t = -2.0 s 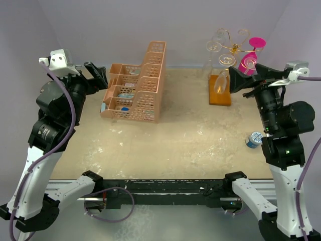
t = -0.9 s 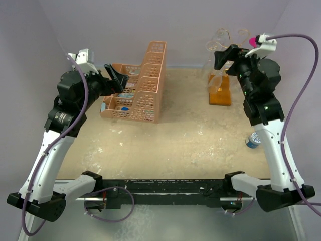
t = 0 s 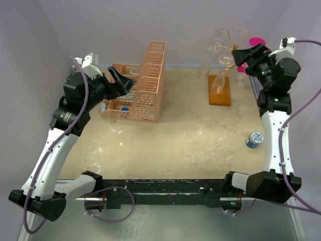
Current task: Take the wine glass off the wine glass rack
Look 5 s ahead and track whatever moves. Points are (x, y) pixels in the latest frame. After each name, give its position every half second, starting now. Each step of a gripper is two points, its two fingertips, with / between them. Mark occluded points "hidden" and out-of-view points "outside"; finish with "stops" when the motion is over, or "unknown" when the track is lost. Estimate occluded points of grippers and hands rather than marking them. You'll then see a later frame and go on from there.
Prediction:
robot's right gripper: (234, 51)/(246, 58) (234, 54)/(242, 62) (233, 58)/(238, 64) (230, 57)/(234, 62) (231, 57)/(234, 60) (232, 57)/(233, 60) (233, 57)/(234, 58) (233, 56)/(234, 57) (231, 56)/(232, 58) (231, 57)/(232, 58) (231, 59)/(231, 59)

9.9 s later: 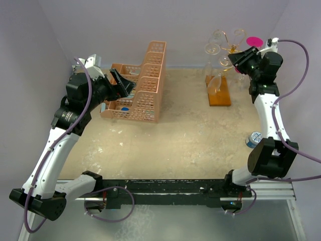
clear wine glass: (218, 77) (218, 77) (220, 77) (220, 77) (221, 77) (223, 77) (226, 76) (225, 74) (220, 72) (219, 72) (219, 70)
robot's right gripper: (230, 55)/(233, 58) (230, 57)/(232, 59) (229, 57)/(233, 60) (230, 59)/(233, 61) (231, 61)/(232, 62) (232, 61)/(233, 62) (234, 60)/(235, 60) (230, 59)/(230, 59) (227, 58)/(227, 58) (226, 58)/(226, 58) (227, 55)/(227, 55)

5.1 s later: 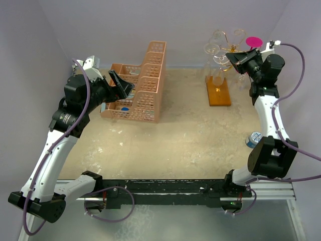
clear wine glass: (219, 69) (222, 69) (225, 69) (228, 69) (227, 74) (227, 78) (220, 84) (202, 94) (187, 103) (183, 104) (180, 103)
robot's left gripper: (118, 88)/(133, 85) (117, 88)/(133, 85) (117, 88)/(133, 85) (117, 88)/(133, 85) (118, 88)/(133, 85) (120, 88)/(134, 85) (137, 93)/(147, 87) (162, 98)/(170, 94) (174, 96)/(182, 92) (180, 97)/(184, 94) (183, 97)/(184, 97)
robot's right gripper: (227, 54)/(227, 54) (228, 53)/(228, 54) (233, 53)/(233, 53) (241, 53)/(241, 53) (242, 57)/(242, 57) (241, 62)/(241, 62) (236, 71)/(236, 71) (216, 80)/(216, 80) (194, 88)/(194, 88) (190, 89)/(190, 89) (189, 89)/(189, 90)

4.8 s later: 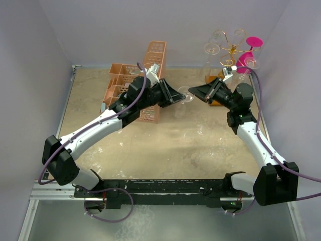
clear wine glass: (182, 105) (178, 100) (168, 92) (164, 73) (179, 64) (178, 66) (177, 67) (174, 66) (174, 64) (172, 63) (179, 59)
robot's left gripper: (183, 98)/(184, 97) (184, 96)/(185, 96) (180, 94)/(180, 94) (164, 73)/(164, 73) (151, 67)/(151, 67) (142, 69)/(141, 69) (142, 70)/(142, 70) (136, 70)/(136, 70) (135, 69)/(134, 69) (141, 66)/(128, 66) (145, 77)/(126, 76)
robot's right gripper: (189, 89)/(189, 89) (189, 88)/(190, 89) (200, 74)/(212, 70) (205, 61)/(219, 59) (198, 80)/(200, 71) (201, 86)/(199, 72) (204, 82)/(201, 69) (202, 77)/(197, 70) (198, 70)/(193, 65) (195, 64)/(195, 64) (200, 63)/(199, 63)

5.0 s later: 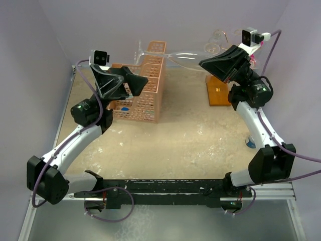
clear wine glass: (179, 58) (195, 50) (202, 57) (187, 78) (178, 88) (174, 93) (171, 95) stops
robot's left gripper: (146, 78)/(125, 77) (143, 77)/(143, 75) (118, 85)/(133, 82) (118, 89)/(133, 86) (118, 92)/(134, 89) (118, 92)/(134, 89) (119, 92)/(135, 89) (120, 92)/(136, 89) (120, 92)/(136, 89) (121, 92)/(136, 91) (127, 98)/(142, 100)
robot's right gripper: (201, 62)/(201, 62) (216, 47)/(216, 47) (209, 59)/(210, 59) (187, 82)/(187, 82) (177, 90)/(178, 90) (173, 93)/(173, 92) (169, 93)/(171, 93) (165, 84)/(170, 82) (181, 64)/(195, 62) (237, 42)/(255, 45) (258, 62)/(270, 69)

